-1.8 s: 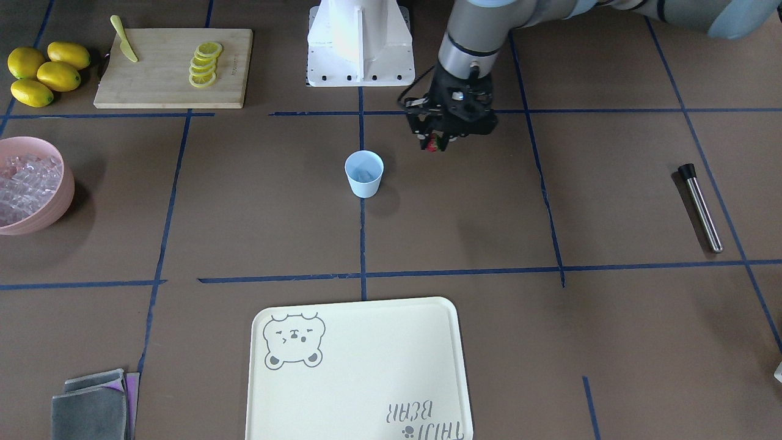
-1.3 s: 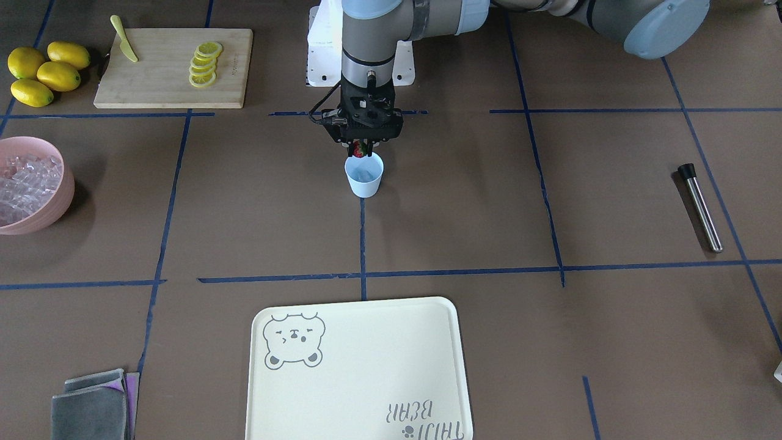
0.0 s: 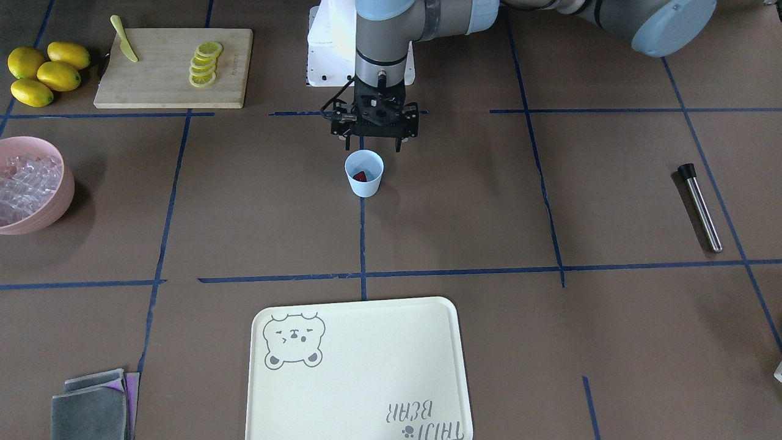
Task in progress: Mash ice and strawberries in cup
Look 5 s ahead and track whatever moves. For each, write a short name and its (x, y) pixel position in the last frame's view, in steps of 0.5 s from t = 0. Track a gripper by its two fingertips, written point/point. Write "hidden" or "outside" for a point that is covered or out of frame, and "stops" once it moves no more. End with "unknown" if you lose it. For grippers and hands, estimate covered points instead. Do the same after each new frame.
steel muddler with black tip: (700, 208) (700, 208) (700, 208) (700, 208) (700, 208) (700, 208) (700, 208) (700, 208) (690, 208) (640, 212) (591, 215)
robot's left gripper: (397, 150)/(352, 148) (530, 189)/(482, 179) (706, 213)/(654, 200) (767, 214)/(721, 201) (772, 227)/(730, 218) (763, 234)/(722, 230) (739, 229)/(699, 225) (729, 227)/(694, 224) (714, 229)/(701, 228) (695, 242)/(683, 238) (618, 251)/(605, 241)

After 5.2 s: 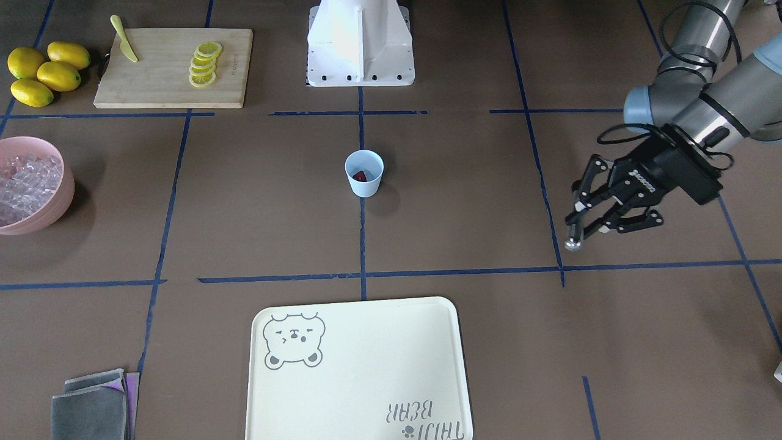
steel muddler with black tip: (575, 216) (459, 170) (376, 138) (365, 140) (355, 140) (353, 136) (355, 139) (354, 140) (347, 133) (342, 127) (356, 122)
robot's left gripper: (577, 236)/(565, 224) (448, 181)/(440, 167) (357, 124)/(351, 111) (350, 129)/(345, 117) (351, 132)/(346, 119) (348, 129)/(344, 117) (348, 135)/(344, 124) (347, 136)/(343, 124) (345, 128)/(340, 117) (332, 126)/(325, 112) (332, 124)/(321, 111)

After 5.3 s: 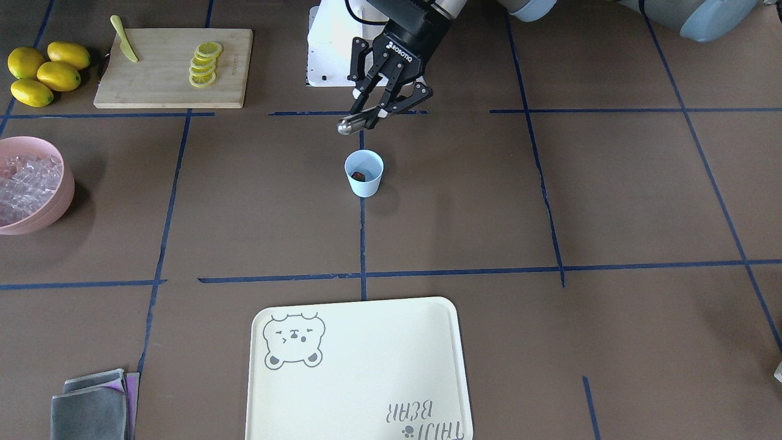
steel muddler with black tip: (364, 119) (461, 146) (555, 170) (645, 188) (705, 198) (716, 196) (717, 196) (712, 196) (705, 196) stops
robot's left gripper: (365, 129)/(352, 119) (456, 162)/(441, 156) (571, 188)/(554, 186) (677, 223)/(661, 222) (723, 218)/(708, 218) (734, 215)/(722, 215) (732, 216)/(720, 217) (722, 214)/(711, 215) (719, 211)/(691, 210) (735, 203)/(697, 193) outside/(777, 166)

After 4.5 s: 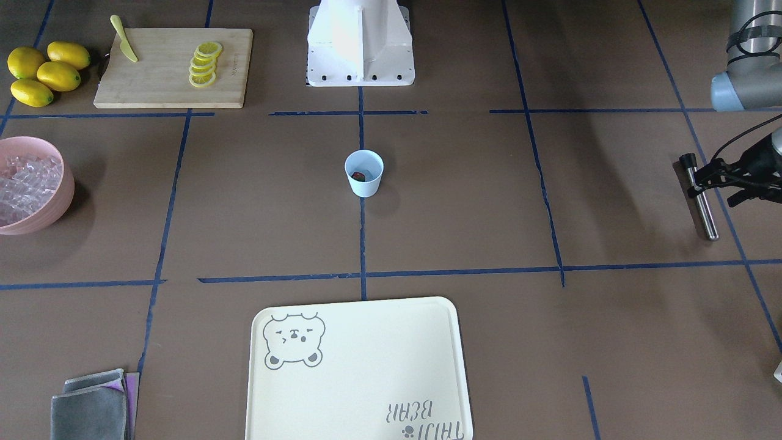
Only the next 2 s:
robot's left gripper: (729, 203)/(692, 194) outside/(769, 169) outside outside outside

